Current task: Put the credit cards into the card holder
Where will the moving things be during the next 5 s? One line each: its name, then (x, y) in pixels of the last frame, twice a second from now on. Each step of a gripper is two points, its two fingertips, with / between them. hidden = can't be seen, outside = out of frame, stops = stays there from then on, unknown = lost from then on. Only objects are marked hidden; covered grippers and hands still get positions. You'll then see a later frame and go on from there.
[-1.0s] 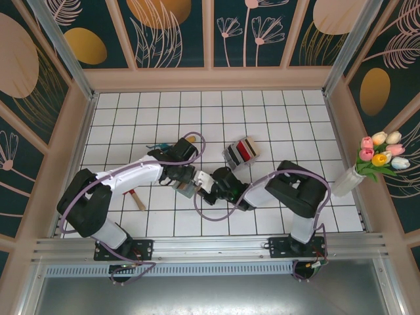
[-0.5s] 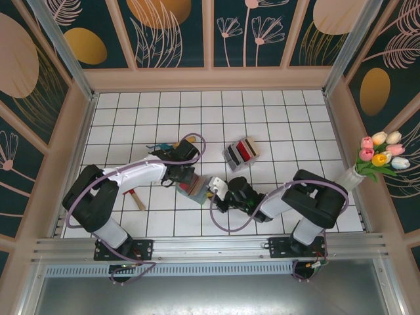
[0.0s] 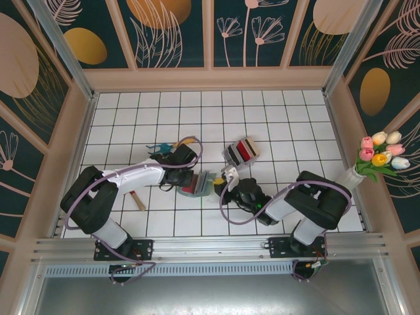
green card holder: (196, 184) (199, 183) (196, 188) (196, 189) (197, 189) (204, 188) (208, 187) (208, 186) (209, 185) stops
robot's left gripper: (182, 179)/(183, 179) (185, 178)/(186, 178) (183, 180)/(184, 180) (184, 180)/(184, 180) (183, 179)/(183, 179) (205, 184)/(213, 185) (211, 185)/(222, 185) (190, 182)/(201, 180) (194, 189)/(202, 188) (199, 188)/(206, 187) (201, 188)/(207, 187)
robot's right gripper: (214, 181)/(215, 181) (218, 176)/(221, 175) (215, 170)/(222, 170) (209, 185)/(221, 185) (219, 186)/(219, 187) (220, 184)/(221, 184) (226, 183)/(226, 184) (222, 180)/(222, 180) (220, 180)/(220, 180) (215, 180)/(216, 181) (214, 170)/(219, 173)

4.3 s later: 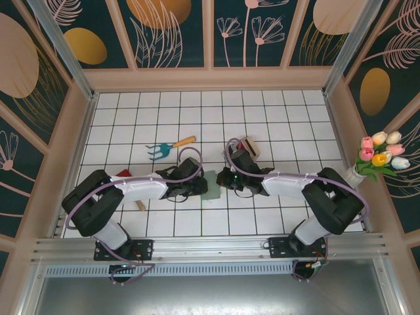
robot's right gripper: (218, 180)/(218, 180) (211, 178)/(216, 180) (221, 177)/(222, 177) (220, 183)/(220, 183) (218, 182)/(218, 182) (215, 180)/(216, 180) (215, 181)/(216, 181) (215, 182)/(216, 182) (215, 183)/(215, 183) (218, 177)/(218, 177) (221, 171)/(224, 172)

